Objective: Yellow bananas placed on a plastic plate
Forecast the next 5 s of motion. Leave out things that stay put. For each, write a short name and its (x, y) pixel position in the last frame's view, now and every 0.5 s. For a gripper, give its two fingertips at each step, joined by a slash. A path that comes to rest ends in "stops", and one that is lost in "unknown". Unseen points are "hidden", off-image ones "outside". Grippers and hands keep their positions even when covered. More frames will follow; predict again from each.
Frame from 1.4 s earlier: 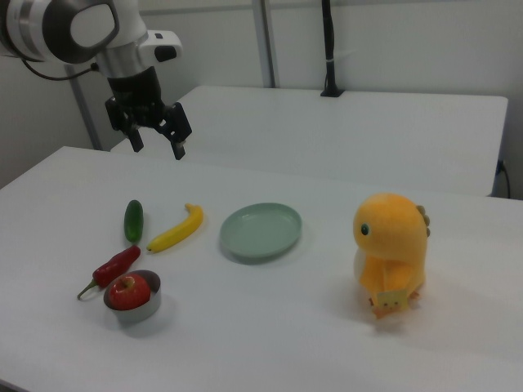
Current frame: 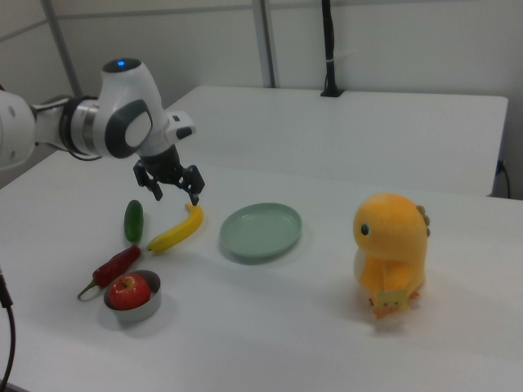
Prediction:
yellow banana: (181, 232) (181, 232) (181, 232) (181, 231) (181, 229) (184, 223) (194, 208) (205, 192) (234, 210) (265, 229) (268, 232)
gripper: (195, 203)/(162, 199) (199, 225)/(169, 220) (202, 231)/(174, 225) (196, 230)/(178, 227) (191, 230)/(182, 228) (195, 218)/(186, 217) (204, 201)/(195, 199) (219, 187)/(209, 186) (252, 193)/(242, 192) (279, 217)/(269, 216) (282, 228)/(272, 228)

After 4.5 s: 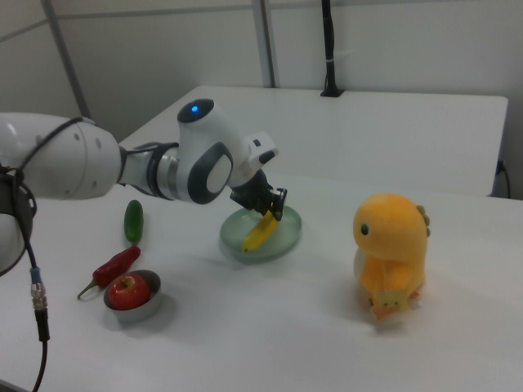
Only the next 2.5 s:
gripper: (280, 217)/(270, 217) (282, 228)/(272, 228) (289, 230)/(265, 229) (289, 198)/(256, 196) (247, 158)/(211, 152) (184, 154)/(149, 143)

